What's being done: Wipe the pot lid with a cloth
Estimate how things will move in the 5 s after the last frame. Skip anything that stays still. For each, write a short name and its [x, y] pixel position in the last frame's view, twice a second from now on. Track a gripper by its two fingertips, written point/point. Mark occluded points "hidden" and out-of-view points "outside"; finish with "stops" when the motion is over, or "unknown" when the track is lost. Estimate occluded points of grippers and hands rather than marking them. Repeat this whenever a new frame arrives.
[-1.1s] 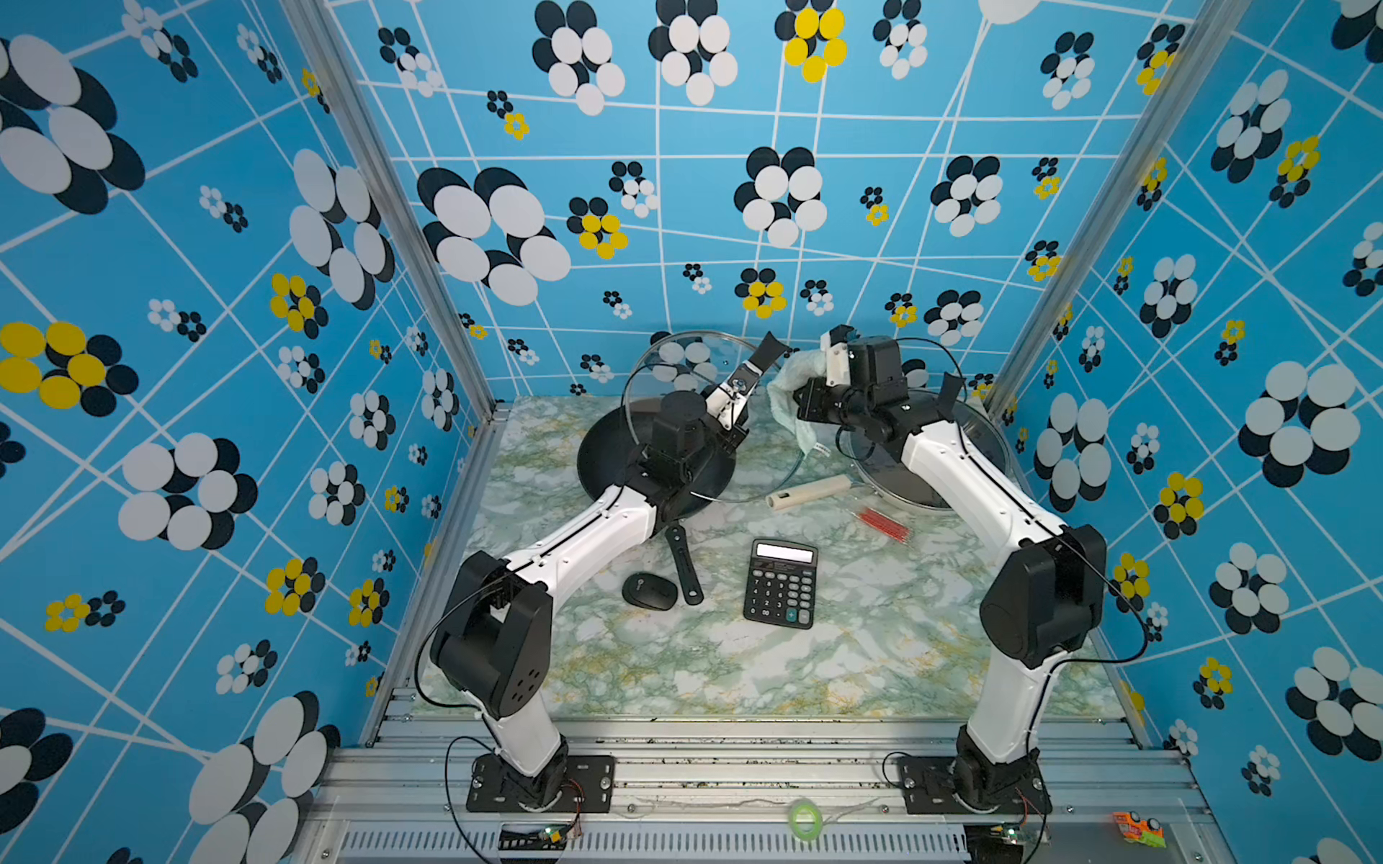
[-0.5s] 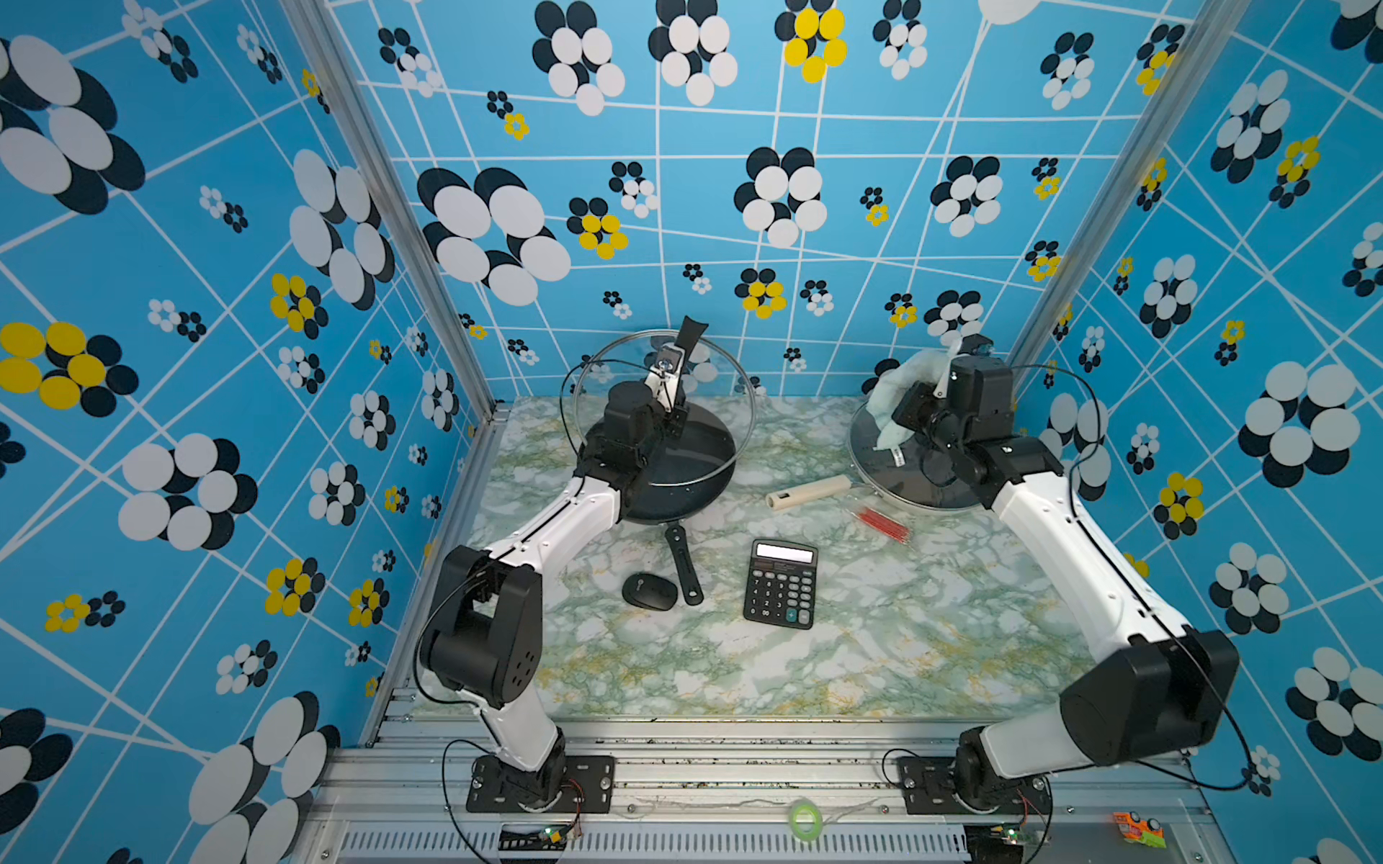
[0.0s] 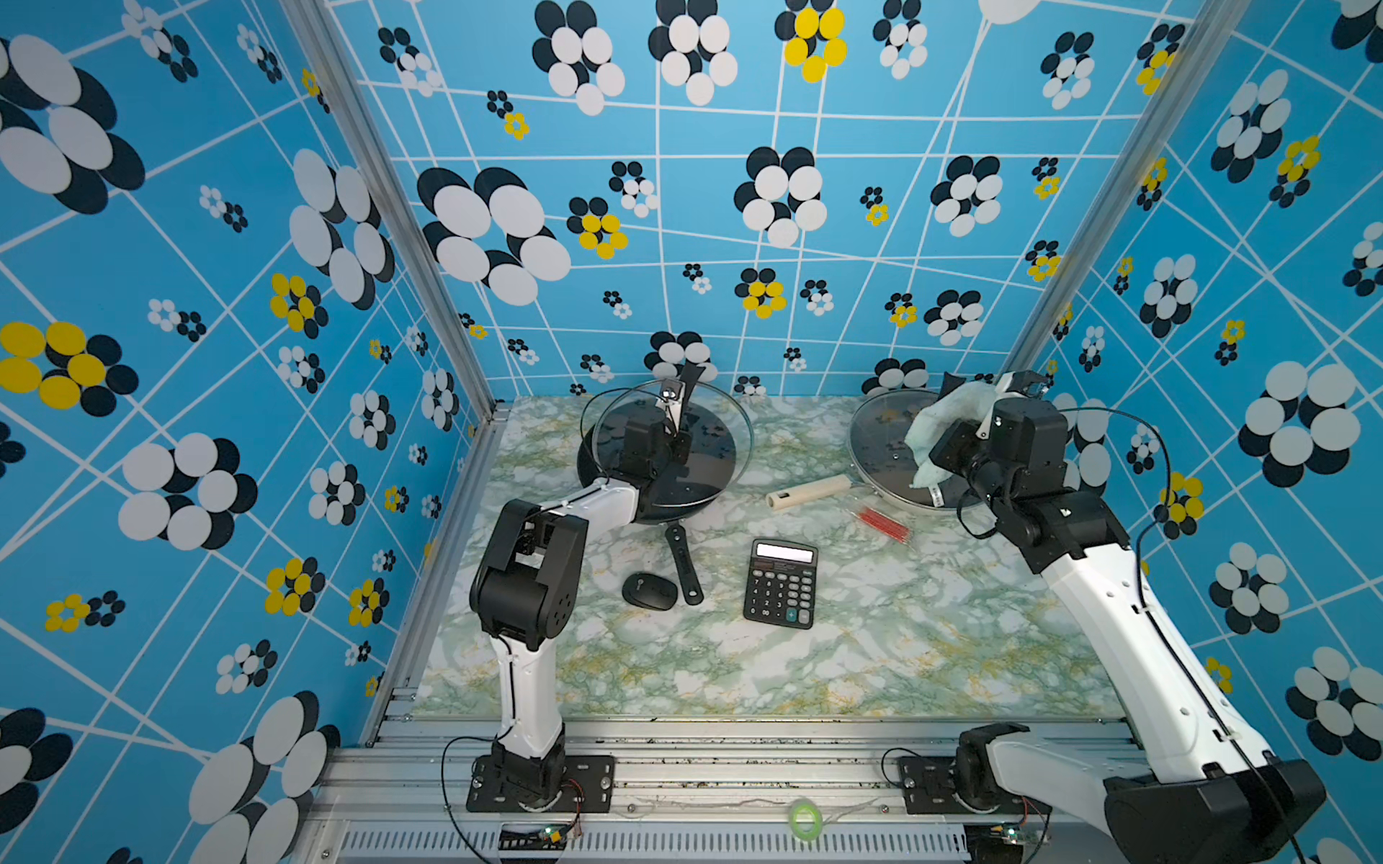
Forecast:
pale green cloth: [955, 432] [959, 438] [948, 435] [944, 432] [944, 432] [944, 432] [937, 443] [901, 500] [864, 557] [860, 566] [860, 568]
robot's left gripper: [669, 413]/[684, 418] [667, 405]/[682, 410] [659, 419]/[674, 423] [654, 425]/[670, 429] [648, 431]/[664, 433] [648, 431]/[664, 433] [630, 411]/[677, 415] [632, 352]/[689, 355] [625, 377]/[682, 374] [622, 394]/[679, 391] [527, 492]/[585, 477]
robot's right gripper: [953, 427]/[955, 428] [957, 439]/[959, 440] [947, 430]/[950, 431] [944, 428]/[946, 429] [944, 425]/[946, 426] [944, 425]/[946, 426] [942, 430]/[944, 431] [865, 528]/[894, 539] [845, 518]/[896, 537] [862, 462]/[918, 477] [928, 524]/[987, 542]

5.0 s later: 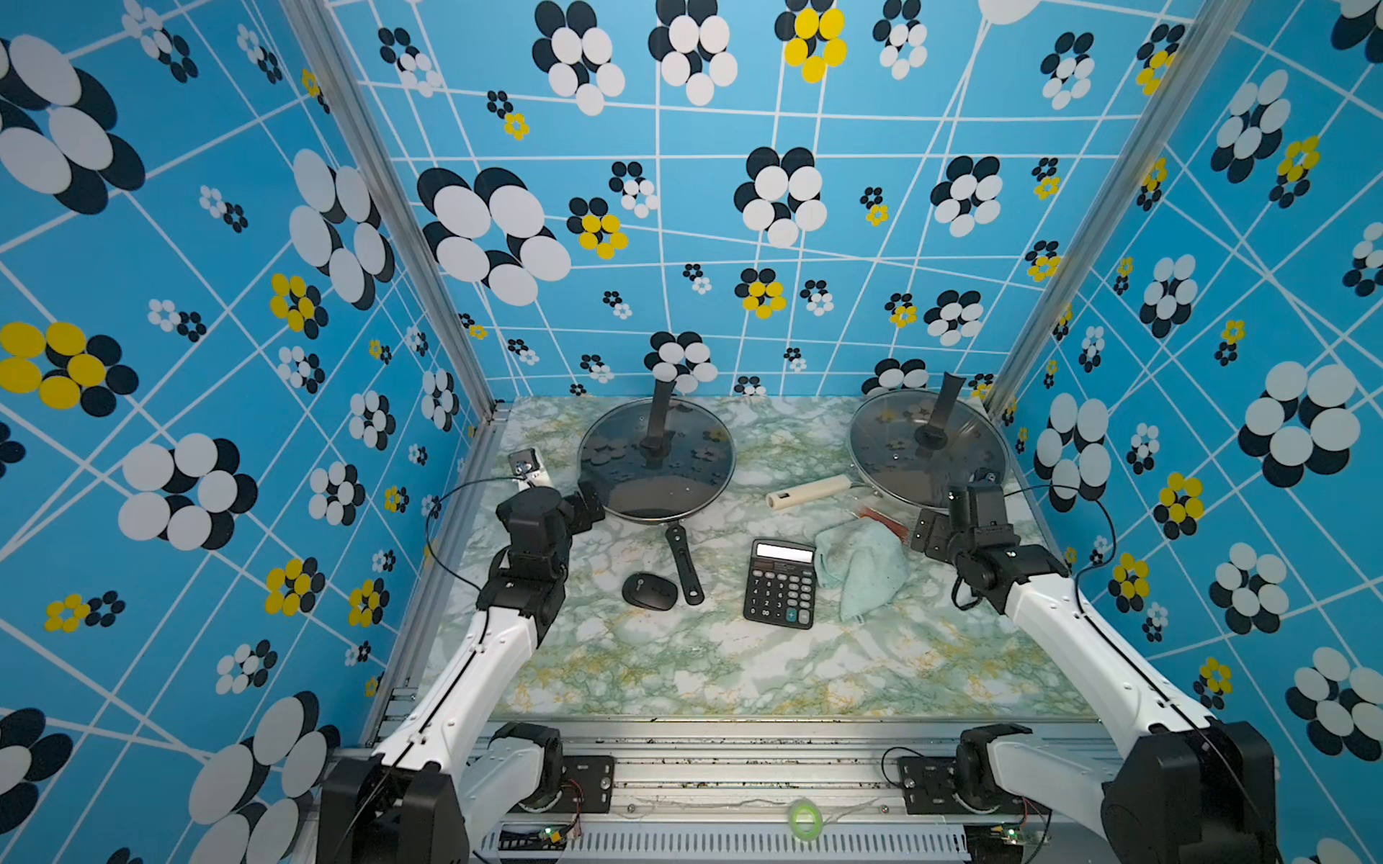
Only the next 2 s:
robot's left gripper: [527, 492]/[585, 477] [512, 559]/[569, 546] [547, 535]/[599, 532] [554, 521]/[605, 521] [554, 521]/[605, 521]
robot's right gripper: [928, 524]/[987, 542] [918, 533]/[975, 548] [900, 533]/[954, 539] [911, 515]/[965, 524] [911, 512]/[965, 521]

